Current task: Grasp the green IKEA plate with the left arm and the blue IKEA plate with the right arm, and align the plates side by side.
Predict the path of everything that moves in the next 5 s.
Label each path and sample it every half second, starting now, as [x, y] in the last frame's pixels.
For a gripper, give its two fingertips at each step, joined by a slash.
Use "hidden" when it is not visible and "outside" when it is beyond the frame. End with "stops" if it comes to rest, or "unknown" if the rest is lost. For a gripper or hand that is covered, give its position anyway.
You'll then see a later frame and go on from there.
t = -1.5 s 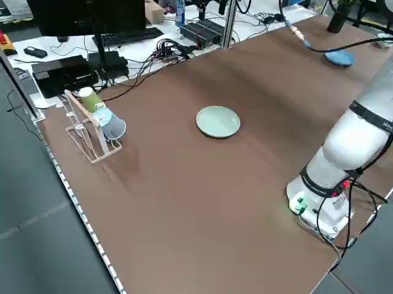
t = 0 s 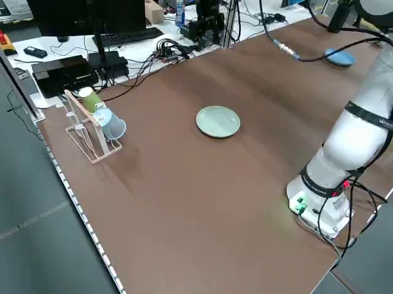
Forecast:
green plate: [218, 121] [218, 121] [218, 121] [218, 121] [218, 121] [218, 121] [219, 121] [220, 120] [224, 116] [227, 112] [231, 108]
blue plate: [340, 57] [340, 57] [340, 57] [339, 57] [339, 57] [339, 57] [335, 59] [330, 62] [327, 64] [325, 66] [322, 69]
robot's left gripper: [215, 44]/[199, 50] [213, 67]/[198, 75] [208, 87]/[194, 96] [209, 108]/[196, 119] [212, 123]/[200, 134] [215, 125]/[203, 136] [218, 127]/[207, 137] [220, 124]/[209, 134] [223, 121]/[213, 131] [226, 113]/[216, 123] [230, 111]/[219, 120]
robot's right gripper: outside [364, 12]/[360, 8] [357, 31]/[354, 29] [350, 42]/[347, 41] [347, 49]/[345, 48] [345, 53]/[343, 52] [340, 55]/[338, 54] [332, 60]/[330, 60] [329, 61]/[328, 60] [327, 62]/[326, 61] [324, 63]/[322, 62]

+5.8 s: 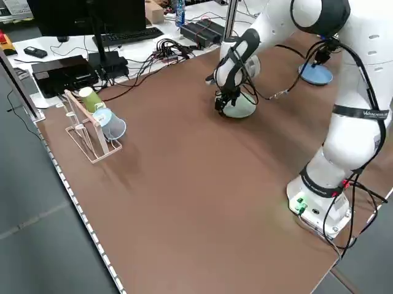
green plate: [236, 104] [239, 102] [239, 102] [239, 101] [241, 99] [243, 98] [244, 96] stops
blue plate: [316, 74] [308, 77] [302, 78] [297, 80] [291, 80] [285, 80] [279, 81] [275, 83] [273, 84] stops
robot's left gripper: [233, 105]/[221, 114] [235, 102]/[224, 111] [239, 108]/[230, 117] [240, 103]/[231, 112] [241, 100]/[233, 110] [242, 100]/[234, 109] [243, 99]/[235, 108] [242, 97]/[234, 106] stops
robot's right gripper: [315, 68]/[313, 66] [310, 71]/[307, 70] [304, 73]/[302, 72] [300, 75]/[298, 73] [292, 76]/[290, 74] [288, 76]/[285, 74] [285, 77]/[283, 75] [283, 80]/[280, 77] [281, 80]/[279, 78] [280, 80]/[277, 78] [283, 80]/[275, 73]

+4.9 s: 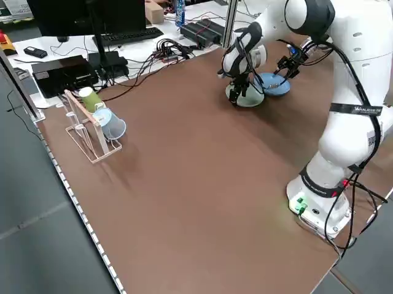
robot's left gripper: [243, 96]/[235, 105] [244, 96]/[236, 104] [243, 87]/[233, 95] [238, 46]/[225, 52] [235, 8]/[217, 15] outside/[211, 1] outside/[214, 3] [237, 4]/[218, 9] [234, 4]/[216, 10] stops
robot's right gripper: [282, 80]/[275, 74] [283, 80]/[275, 73] [288, 65]/[281, 57] [289, 51]/[283, 43] [292, 36]/[289, 28] [315, 19]/[313, 16] outside outside outside outside outside

